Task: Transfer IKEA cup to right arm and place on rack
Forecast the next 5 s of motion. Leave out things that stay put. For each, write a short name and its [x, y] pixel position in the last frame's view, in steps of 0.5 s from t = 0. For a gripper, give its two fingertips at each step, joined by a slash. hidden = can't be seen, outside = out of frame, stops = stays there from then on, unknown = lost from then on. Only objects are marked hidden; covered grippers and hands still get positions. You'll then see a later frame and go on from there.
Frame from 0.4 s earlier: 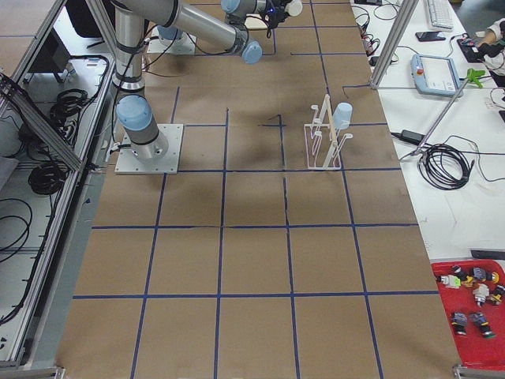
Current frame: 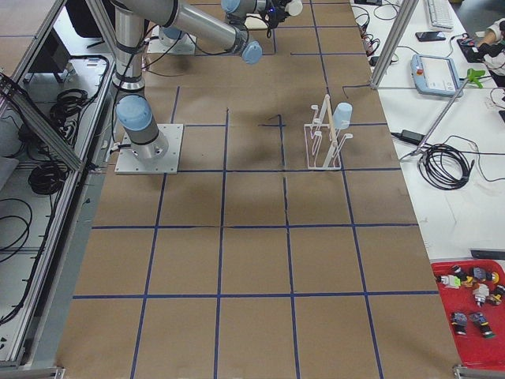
white IKEA cup: [294, 7] [310, 24] [327, 40] [342, 55] [351, 82] [360, 113] [356, 122] [353, 131] [350, 136] [347, 140] [346, 142]
robot's right gripper: [303, 1]/[296, 14] [315, 6]/[309, 21] [334, 20]/[331, 39] [352, 52]/[354, 67] [362, 89]/[365, 102] [367, 108]/[372, 121] [366, 117]/[371, 130] [358, 124]/[363, 137] [355, 122]/[361, 140] [357, 113]/[363, 132] [338, 96]/[342, 116]

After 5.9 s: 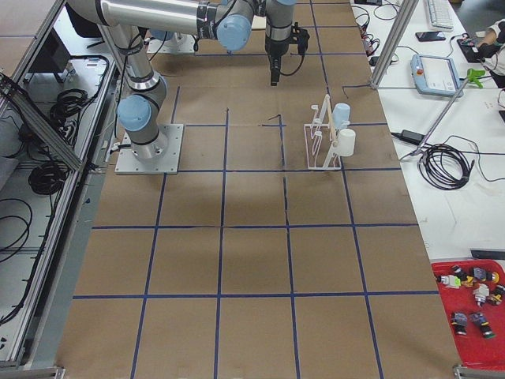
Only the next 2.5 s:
robot's right gripper: [273, 63]/[273, 81] [262, 44]/[263, 59] stops

